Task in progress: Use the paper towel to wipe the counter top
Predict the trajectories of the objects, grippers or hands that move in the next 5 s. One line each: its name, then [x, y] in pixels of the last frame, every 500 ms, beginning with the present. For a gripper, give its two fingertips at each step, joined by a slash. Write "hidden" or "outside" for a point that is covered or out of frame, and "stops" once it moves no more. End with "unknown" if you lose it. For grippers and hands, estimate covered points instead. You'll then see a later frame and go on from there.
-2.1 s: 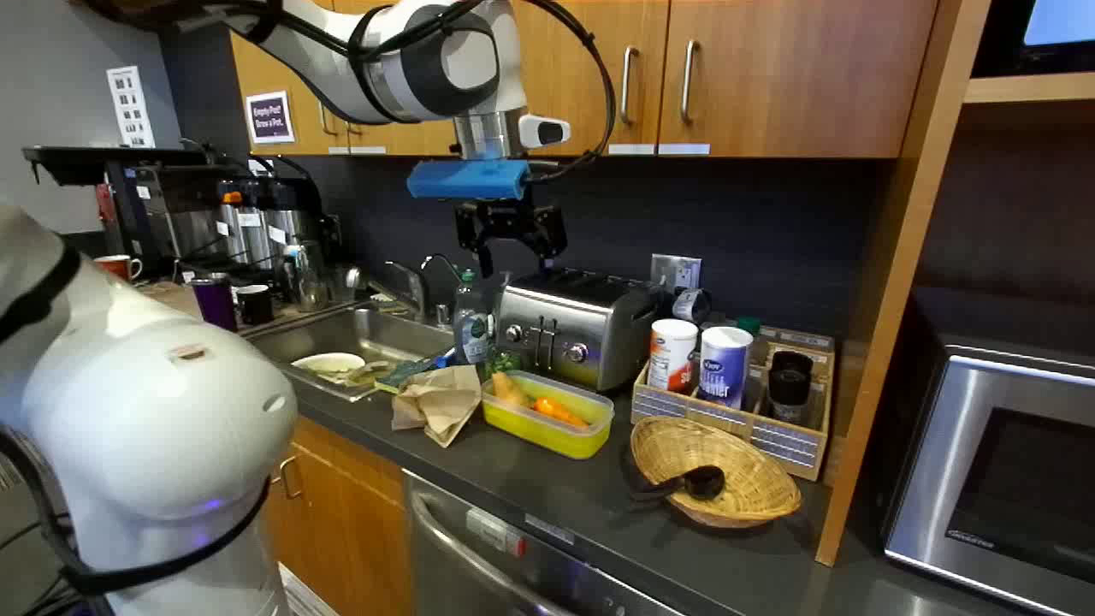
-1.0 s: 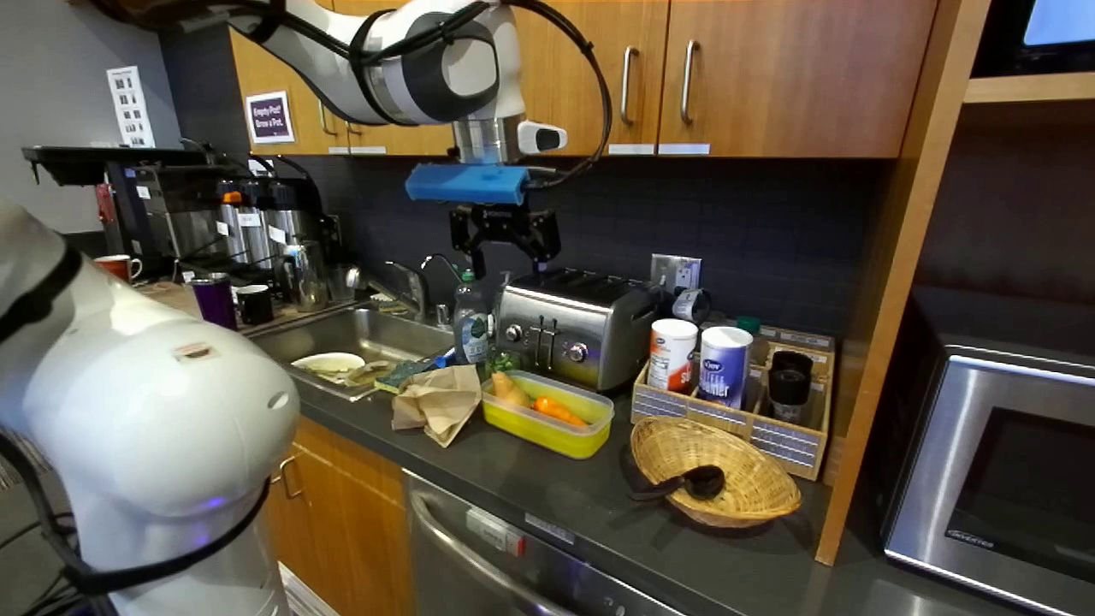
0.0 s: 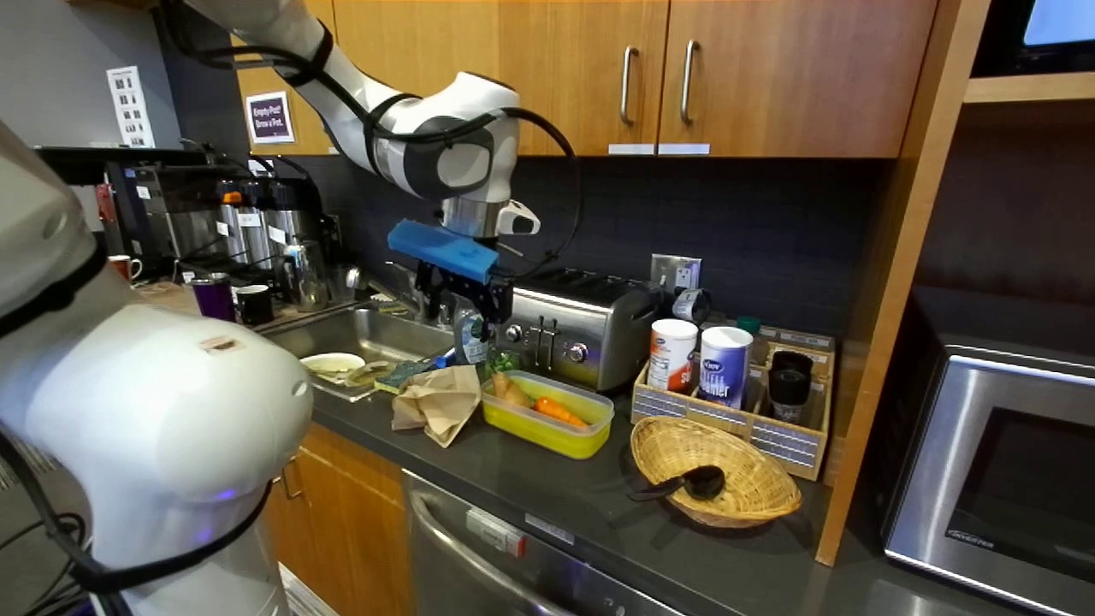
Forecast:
gripper: [485, 339]/[437, 319] [473, 355]/[433, 328] [453, 370]/[422, 337] [437, 382]/[411, 346] [439, 394]/[415, 356] [454, 387]/[428, 351] [453, 390]/[430, 353] [440, 391]/[420, 353] [434, 410]/[417, 370] [439, 413]/[422, 377] [438, 399]/[431, 385]

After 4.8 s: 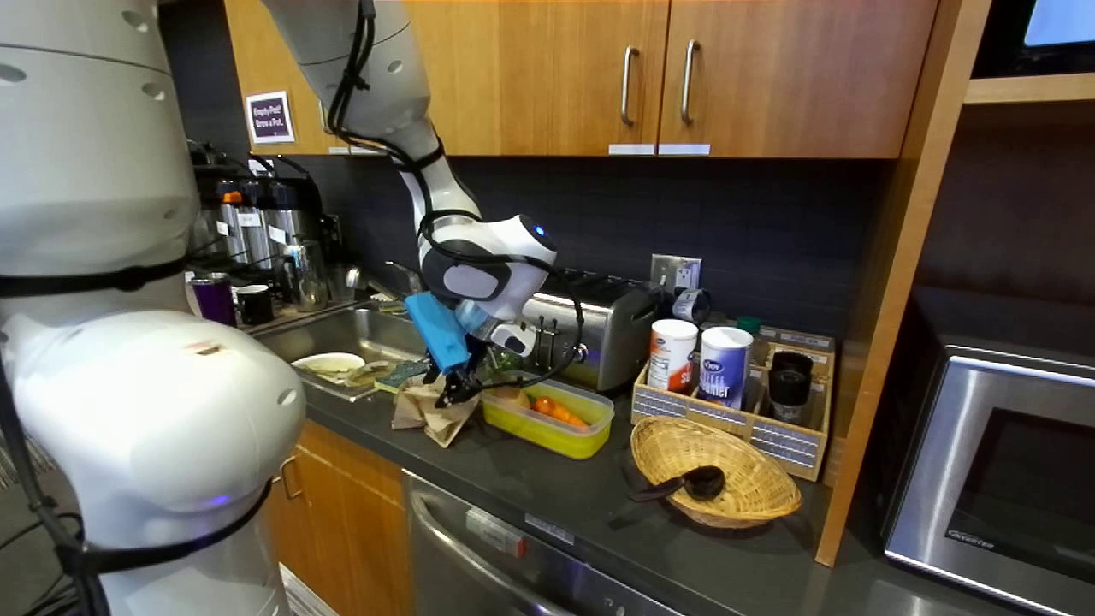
gripper: [440, 406]/[428, 382] [436, 391]/[435, 390] [430, 391]/[430, 391] [422, 402]/[422, 402] [430, 401]/[430, 401] [434, 401]/[434, 401] [433, 409]/[433, 409] [431, 414]/[431, 414] [438, 420]/[426, 408] [447, 424]/[420, 398] [448, 424]/[420, 397]

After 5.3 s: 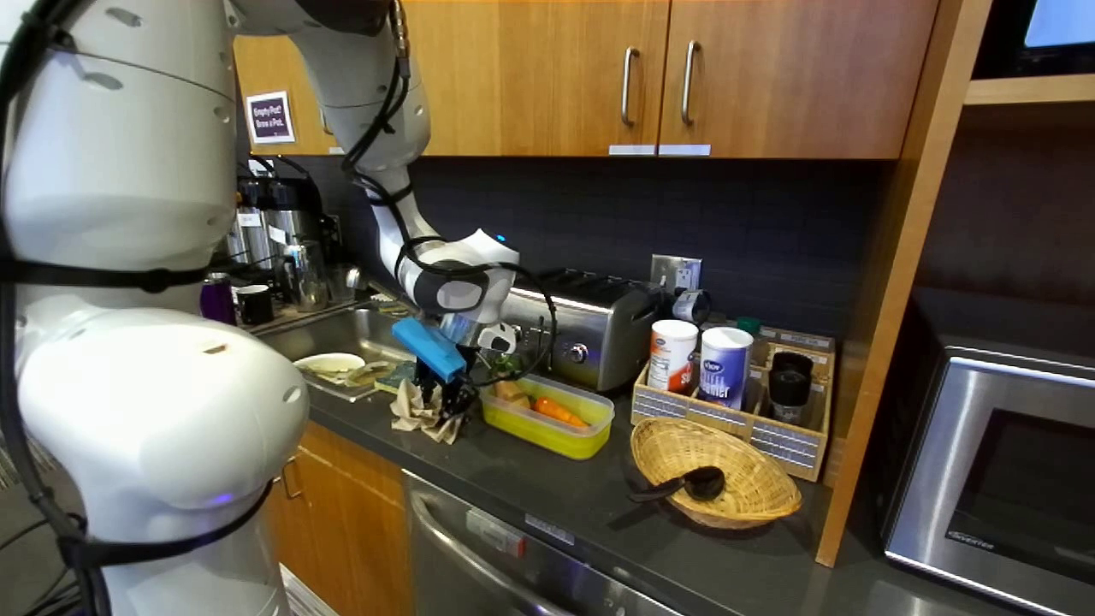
brown paper towel: [428, 411] [425, 408] [424, 404] [433, 396] [441, 391] [448, 386] [452, 380] [453, 376] [451, 379] [446, 385] [436, 392]
gripper: [440, 422]/[423, 406] [429, 414]/[428, 414] [428, 410]/[428, 410] [442, 397]/[442, 397] [448, 393]/[448, 393] [455, 388]/[455, 388] [460, 384]/[459, 384] [460, 373]/[460, 373] [459, 378]/[459, 378] [446, 394]/[446, 394] [431, 403]/[431, 403]

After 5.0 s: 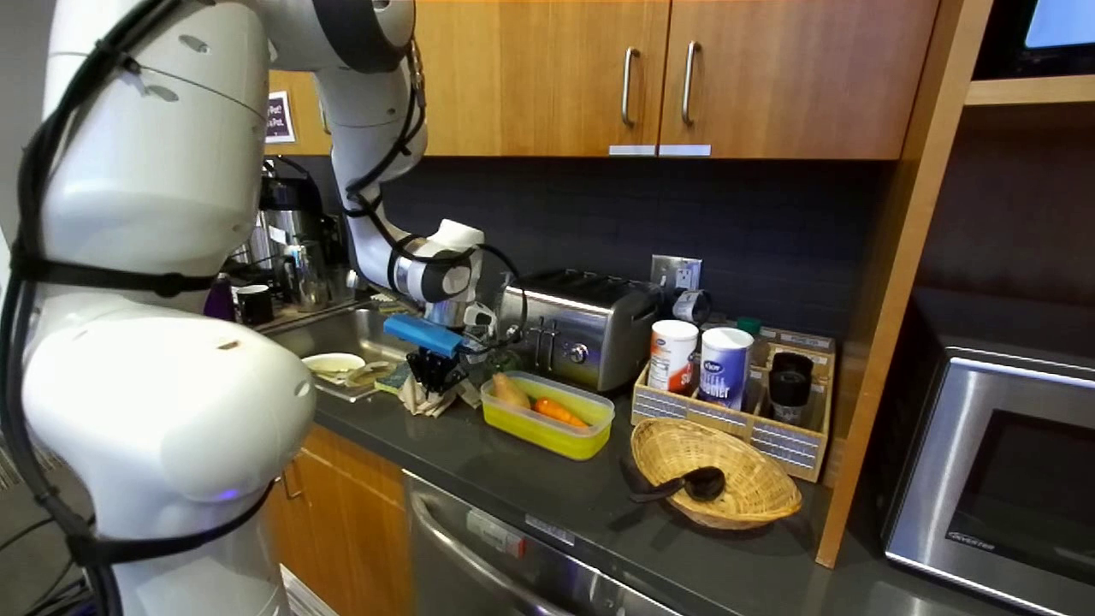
brown paper towel: [436, 392] [425, 401] [417, 410] [414, 414] [416, 412] [421, 404] [433, 399] [445, 391] [452, 380] [457, 377] [449, 382]
gripper: [431, 403]/[431, 403] [417, 414]/[417, 414] [410, 421]/[410, 421] [404, 429]/[403, 429] [411, 421]/[411, 421] [418, 410]/[418, 409] [436, 403]/[436, 403] [454, 398]/[454, 398] [460, 385]/[459, 385] [464, 380]/[464, 380] [450, 389]/[450, 389]

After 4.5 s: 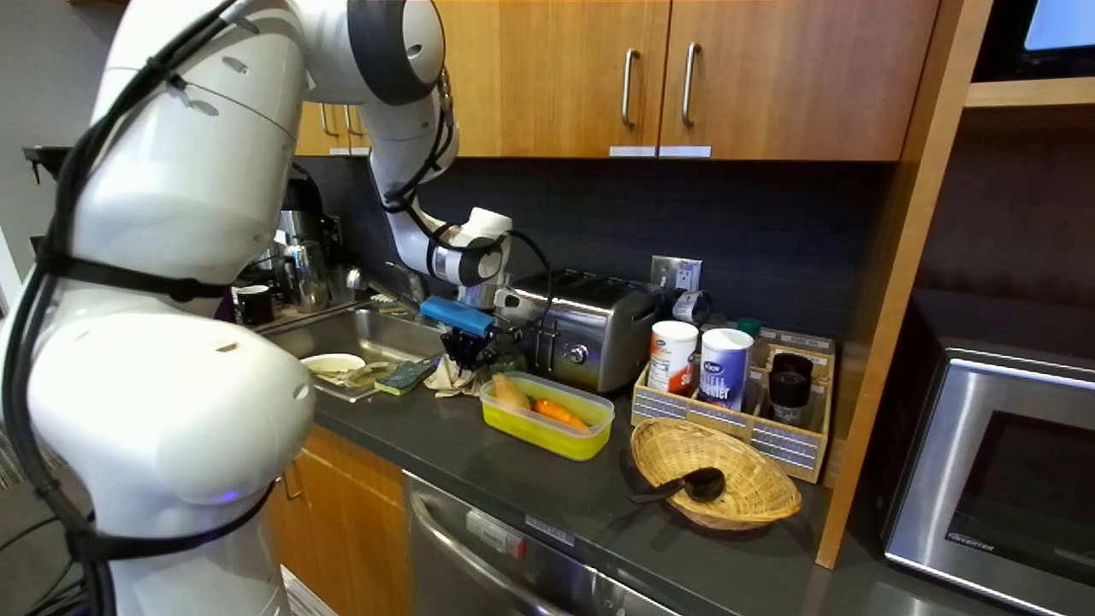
brown paper towel: [457, 376] [449, 383] [441, 390] [432, 398] [425, 406] [421, 414] [417, 421] [417, 418] [420, 409] [426, 398] [438, 386]
gripper: [464, 380]/[464, 380] [448, 390]/[448, 390] [436, 398]/[435, 398] [424, 408]/[424, 408] [414, 420]/[413, 419] [406, 430]/[406, 430] [403, 436]/[402, 436] [410, 429]/[409, 429] [422, 416]/[422, 416] [433, 402]/[433, 402] [445, 392]/[445, 392]

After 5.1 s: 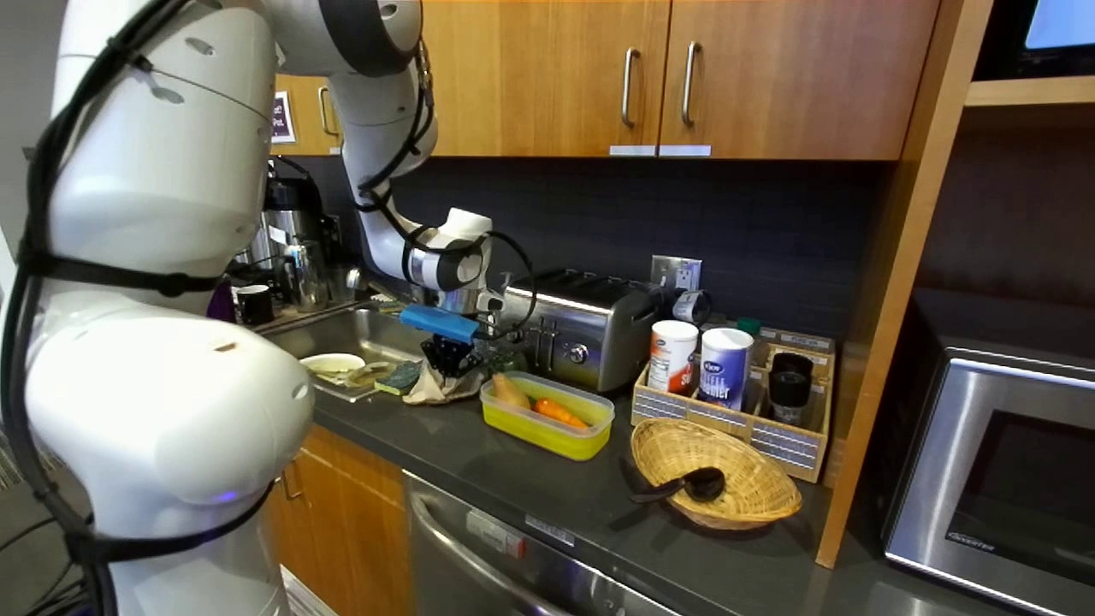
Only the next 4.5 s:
gripper: [448, 389]/[447, 389] [452, 381]/[452, 381] [447, 391]/[447, 391] [442, 401]/[442, 401] [444, 402]/[437, 400] [449, 399]/[422, 389] [450, 374]/[411, 362] [443, 354]/[404, 343] [433, 350]/[394, 337] [426, 356]/[389, 339]

